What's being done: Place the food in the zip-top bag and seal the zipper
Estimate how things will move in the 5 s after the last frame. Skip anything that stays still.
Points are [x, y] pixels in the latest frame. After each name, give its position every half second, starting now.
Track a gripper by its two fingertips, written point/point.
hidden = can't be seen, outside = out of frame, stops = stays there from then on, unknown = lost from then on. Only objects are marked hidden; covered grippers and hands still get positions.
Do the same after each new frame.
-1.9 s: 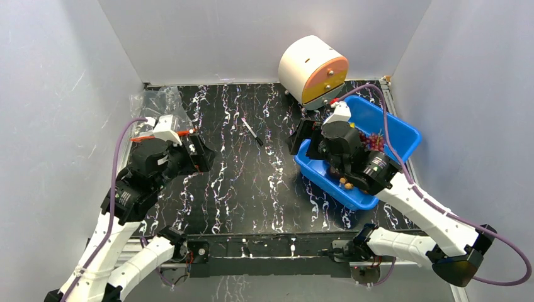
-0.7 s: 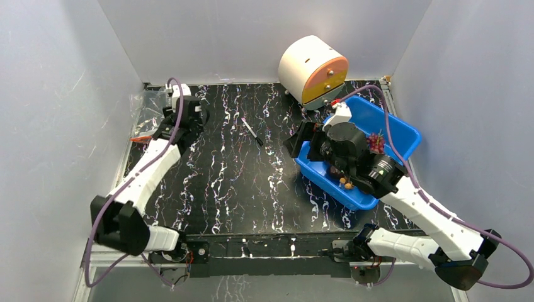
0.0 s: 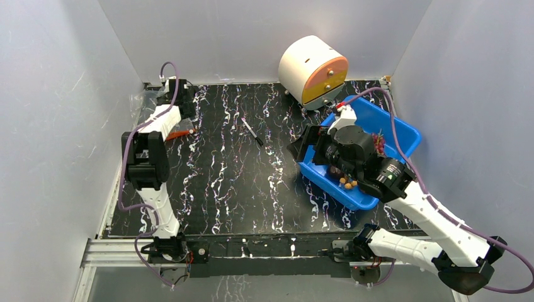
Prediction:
clear zip-top bag with orange zipper: [162, 115] [162, 115] [163, 117] [170, 121] [179, 125] [186, 124] [193, 142] [199, 159] [202, 163] [205, 170] [215, 166]
robot's left gripper: [171, 117]/[186, 113] [174, 117]/[189, 113] [180, 124]/[188, 122] [187, 134]/[187, 134] [191, 124]/[191, 124] [198, 124]/[198, 124] [203, 138]/[203, 138] [207, 150]/[207, 150] [210, 153]/[210, 153] [211, 166]/[214, 143] [206, 157]/[218, 144]
robot's right gripper: [288, 146]/[312, 146] [287, 151]/[311, 150] [289, 150]/[313, 150] [292, 151]/[316, 154] [296, 155]/[318, 158] [275, 157]/[292, 156] [247, 161]/[259, 157] [223, 175]/[230, 171] [222, 177]/[225, 176] [227, 174]/[227, 174] [239, 169]/[239, 169]

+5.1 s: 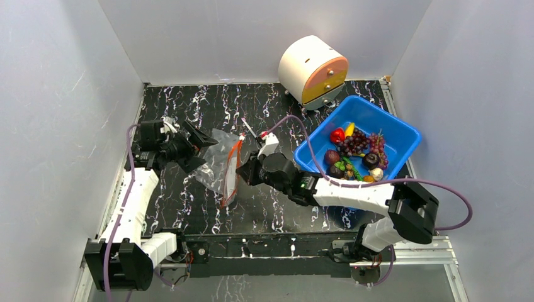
clear zip-top bag with orange zipper: [216, 166] [227, 168] [229, 168] [231, 168] [234, 168] [237, 168] [231, 168] [224, 169] stops
robot's left gripper: [206, 159]/[217, 142] [212, 163]/[222, 157] [223, 166]/[232, 163] [234, 171]/[235, 171] [225, 164]/[225, 164] [222, 153]/[222, 153] [223, 163]/[223, 163] stops
robot's right gripper: [237, 170]/[237, 170] [244, 165]/[244, 165] [245, 167]/[245, 167] [246, 171]/[246, 171] [261, 171]/[261, 171] [269, 170]/[269, 170] [265, 167]/[266, 167] [275, 143]/[289, 142] [324, 132]/[339, 134] [345, 138]/[360, 147] [347, 136]/[361, 152]

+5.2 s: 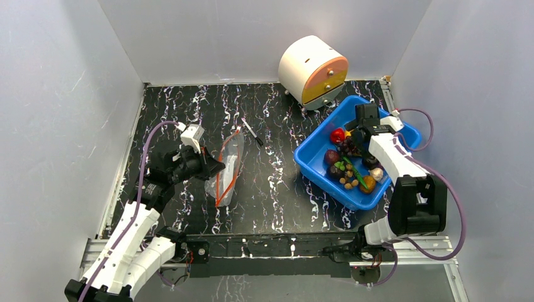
dark red grape bunch: [353, 143] [353, 143] [353, 144] [353, 144] [353, 143] [353, 143] [352, 143] [351, 143] [352, 140] [351, 138] [343, 137]
robot's right gripper: [352, 132]/[363, 150] [349, 137]/[358, 153] [351, 141]/[358, 154] [355, 144]/[359, 151] [357, 138]/[367, 151] [353, 137]/[363, 150] [355, 138]/[359, 144] [354, 140]/[357, 144] [360, 134]/[363, 137] [357, 135]/[360, 137] [346, 127]/[349, 129]

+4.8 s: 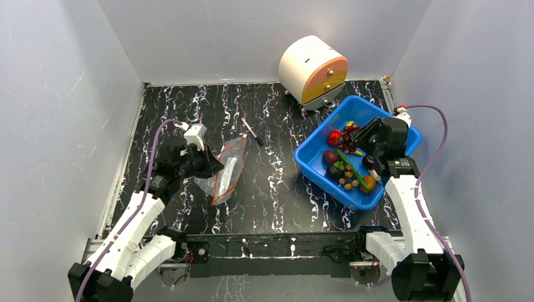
clear zip-top bag with orange zipper: [223, 170] [223, 163] [228, 154] [230, 152] [230, 155] [226, 162] [220, 166] [220, 165] [221, 162] [221, 155] [219, 151]
dark red grape bunch: [348, 138] [334, 135] [320, 137] [285, 142] [255, 145] [257, 151] [256, 158] [258, 162] [256, 162] [250, 155] [247, 147]
robot's left gripper: [224, 165]/[224, 165] [227, 154]/[227, 154] [230, 146]/[230, 146] [231, 145]/[231, 145] [237, 148]/[237, 148] [238, 152]/[238, 152] [241, 155]/[241, 155] [240, 156]/[240, 156] [245, 151]/[245, 151] [246, 148]/[246, 148] [248, 154]/[248, 154]
robot's right gripper: [354, 133]/[357, 136] [339, 128]/[341, 130] [325, 131]/[327, 133] [280, 139]/[282, 140] [256, 138]/[258, 139] [256, 143]/[259, 144] [254, 154]/[257, 155] [253, 150]/[255, 150] [260, 158]/[262, 159] [252, 155]/[254, 156] [248, 136]/[250, 137]

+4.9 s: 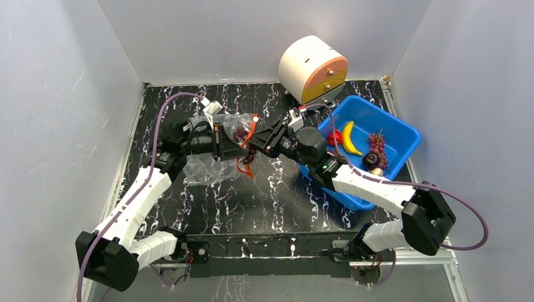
clear zip-top bag with orange zipper: [219, 150] [219, 156] [224, 161] [224, 165] [225, 170] [236, 175] [235, 176] [233, 176] [231, 176] [230, 175] [236, 158]
dark red grape bunch: [245, 147] [251, 148] [252, 148] [253, 150] [254, 156] [255, 166] [250, 169] [245, 173] [242, 174] [239, 174] [244, 162]
robot's left gripper: [248, 153]/[248, 153] [249, 147]/[249, 147] [253, 146]/[253, 146] [252, 144]/[252, 144] [251, 147]/[251, 147] [246, 155]/[246, 155] [244, 156]/[244, 156] [242, 152]/[242, 152] [241, 149]/[241, 149] [241, 150]/[241, 150] [234, 138]/[234, 138]
robot's right gripper: [245, 138]/[246, 139] [252, 140]/[253, 141] [254, 139]/[254, 142] [250, 144]/[252, 147] [240, 156]/[242, 159] [249, 159]/[257, 161] [269, 155]/[272, 156] [272, 167]/[279, 168] [266, 171]/[271, 174] [261, 171]/[261, 171] [261, 152]/[261, 152]

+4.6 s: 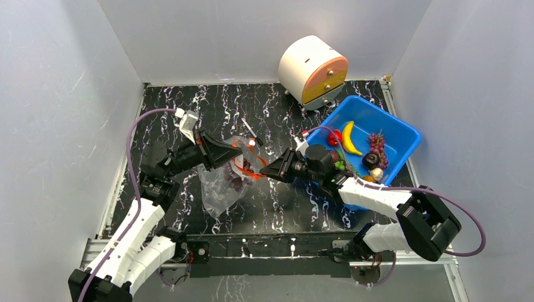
clear zip-top bag with orange zipper: [229, 175] [238, 153] [247, 130] [240, 134] [237, 147] [238, 157] [239, 161] [239, 166] stops
dark red grape bunch: [239, 174] [245, 158] [252, 143] [243, 146] [236, 156] [238, 165] stops
robot's left gripper: [241, 150]/[241, 150] [235, 138]/[235, 138] [225, 115]/[225, 115] [230, 131]/[230, 131] [222, 132]/[222, 132] [232, 145]/[232, 145] [235, 154]/[235, 154] [233, 158]/[233, 158] stops
robot's right gripper: [261, 171]/[261, 171] [261, 152]/[261, 152] [259, 126]/[259, 126] [254, 150]/[254, 150] [248, 151]/[248, 151] [256, 161]/[267, 163] [287, 133]/[311, 137] [335, 129]/[353, 134] [353, 136]/[361, 138] [347, 141]/[354, 142] [347, 141]/[355, 142]

